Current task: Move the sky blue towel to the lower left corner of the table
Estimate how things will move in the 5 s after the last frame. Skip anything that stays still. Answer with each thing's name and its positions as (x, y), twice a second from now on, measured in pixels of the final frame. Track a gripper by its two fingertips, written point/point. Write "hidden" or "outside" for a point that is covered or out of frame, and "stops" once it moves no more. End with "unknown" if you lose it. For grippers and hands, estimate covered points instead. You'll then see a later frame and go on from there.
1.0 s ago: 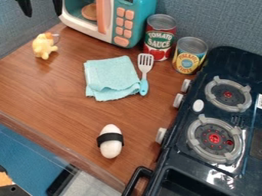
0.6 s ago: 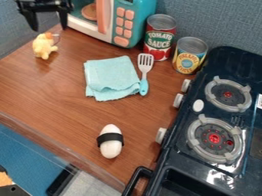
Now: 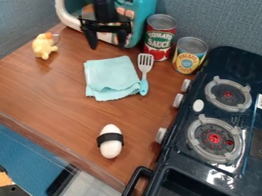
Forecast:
sky blue towel: (111, 78) (111, 78) (102, 86) (60, 98) (26, 95) (7, 83) (3, 81) stops
black robot gripper: (93, 49)/(122, 47) (98, 73)/(122, 79) (89, 85)/(113, 92) (45, 96)/(72, 101) (13, 95)/(38, 98) (2, 84)/(17, 86) (0, 74)/(16, 76) (0, 65)/(20, 66) (0, 56)/(24, 56) (0, 52)/(26, 52) (0, 52)/(26, 52)

